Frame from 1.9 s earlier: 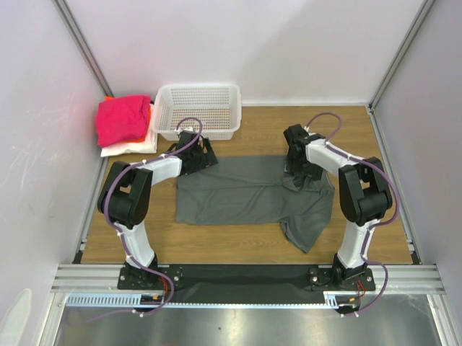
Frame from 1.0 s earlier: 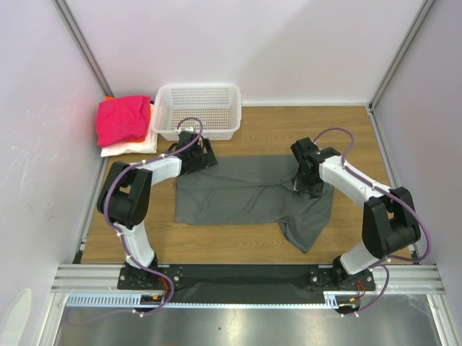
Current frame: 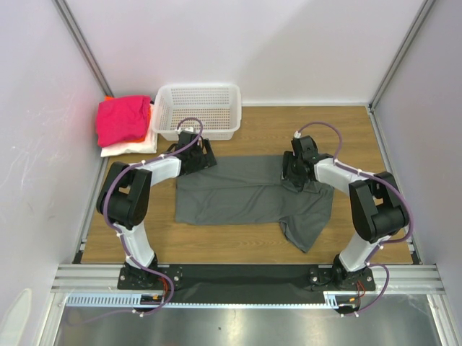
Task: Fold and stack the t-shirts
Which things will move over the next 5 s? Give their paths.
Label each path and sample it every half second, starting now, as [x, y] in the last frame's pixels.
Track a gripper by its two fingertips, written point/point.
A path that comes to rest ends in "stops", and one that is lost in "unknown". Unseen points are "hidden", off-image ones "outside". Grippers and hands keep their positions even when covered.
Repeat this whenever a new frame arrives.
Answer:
robot's left gripper: [197, 169]/[215, 162] [197, 169]/[215, 162] [197, 169]/[215, 163] [201, 165]/[219, 161] [211, 160]/[230, 158] [210, 161]/[230, 160] [201, 171]/[221, 168] [194, 181]/[213, 176] [193, 181]/[212, 175] [193, 181]/[211, 175] [194, 170]/[213, 166]
robot's right gripper: [282, 178]/[293, 179] [287, 186]/[287, 186] [283, 197]/[294, 199] [306, 160]/[318, 166] [314, 156]/[322, 159] [303, 161]/[311, 164] [305, 164]/[312, 166] [289, 161]/[294, 162] [292, 162]/[297, 163] [302, 150]/[307, 152] [310, 139]/[317, 141]

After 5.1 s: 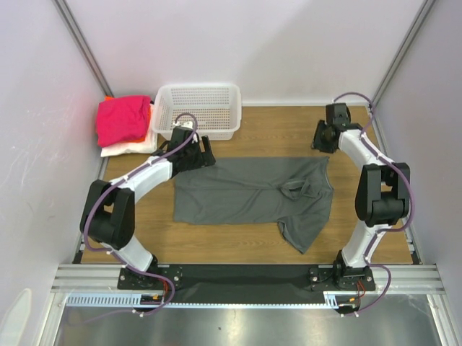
robot's left gripper: [195, 165]/[214, 161] [196, 178]/[214, 173] [195, 179]/[213, 174] [197, 169]/[216, 165] [197, 169]/[215, 165] [195, 175]/[213, 170] [195, 175]/[213, 170] [196, 170]/[215, 167] [213, 163]/[232, 161] [250, 158]/[267, 157] [273, 160]/[284, 154]
robot's right gripper: [313, 148]/[320, 150] [315, 162]/[321, 164] [323, 159]/[329, 161] [308, 149]/[319, 153] [309, 172]/[319, 176] [314, 179]/[323, 183] [314, 170]/[327, 176] [298, 178]/[317, 185] [292, 182]/[309, 188] [298, 189]/[311, 195] [294, 179]/[307, 185]

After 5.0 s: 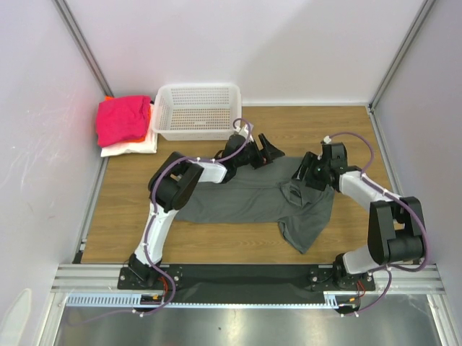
robot's right gripper: [293, 178]/[306, 184] [285, 179]/[299, 183] [278, 191]/[291, 193] [281, 185]/[295, 189] [274, 187]/[287, 189] [263, 198]/[275, 198] [301, 177]/[317, 184] [309, 191]/[321, 197] [319, 196]/[319, 196] [317, 191]/[325, 195] [294, 178]/[303, 182]

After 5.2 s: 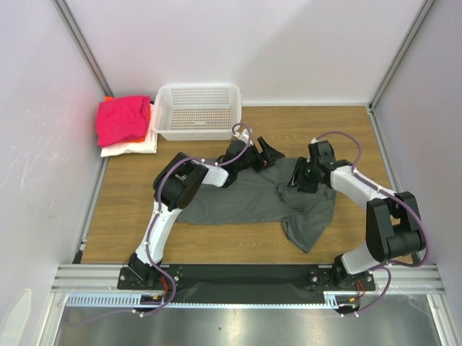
robot's left gripper: [274, 164]/[284, 156] [274, 164]/[284, 157] [274, 164]/[285, 159] [244, 156]/[259, 152] [210, 177]/[226, 169] [203, 179]/[217, 170] stops
robot's right gripper: [289, 186]/[298, 189] [291, 196]/[299, 199] [298, 176]/[307, 180] [314, 149]/[324, 155] [316, 166]/[327, 171] [322, 172]/[332, 177] [325, 178]/[332, 181] [330, 179]/[330, 179] [327, 176]/[332, 179] [324, 177]/[329, 179] [327, 180]/[327, 180]

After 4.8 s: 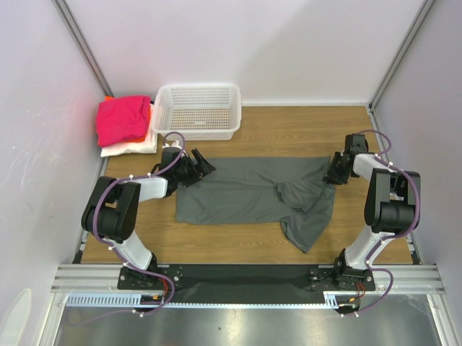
robot's left gripper: [200, 178]/[214, 169] [200, 178]/[214, 169] [198, 175]/[213, 168] [182, 181]/[198, 174] [173, 188]/[187, 180] [178, 184]/[181, 183] [176, 183]/[176, 183] [175, 184]/[177, 183] [167, 174]/[180, 167] [183, 160]/[189, 157] [191, 162]/[195, 160]
robot's right gripper: [324, 179]/[328, 181] [329, 182]/[329, 182] [327, 171]/[333, 174] [319, 156]/[325, 159] [313, 160]/[318, 162] [314, 162]/[319, 164] [315, 162]/[320, 164] [315, 162]/[320, 164] [313, 153]/[324, 157] [316, 162]/[323, 166] [314, 162]/[320, 165]

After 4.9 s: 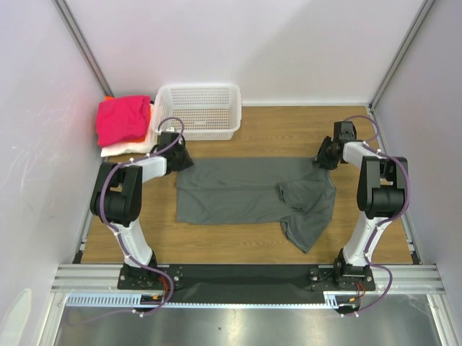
dark grey t-shirt: [261, 195] [264, 186] stops
robot's left gripper: [189, 165]/[193, 163] [193, 156]/[197, 155] [187, 150]/[200, 143] [173, 190]/[186, 180] [213, 193]/[226, 190] [268, 212]/[279, 216] [288, 218]/[296, 221] [283, 219]/[289, 221] [285, 218]/[291, 220] [290, 217]/[290, 217] [281, 223]/[281, 223]
robot's right gripper: [314, 163]/[320, 166] [315, 154]/[321, 157] [314, 141]/[326, 148] [317, 169]/[332, 182] [312, 207]/[323, 217] [301, 211]/[312, 217] [304, 210]/[312, 214] [308, 208]/[316, 212] [309, 208]/[317, 212] [309, 207]/[317, 212] [302, 211]/[310, 215]

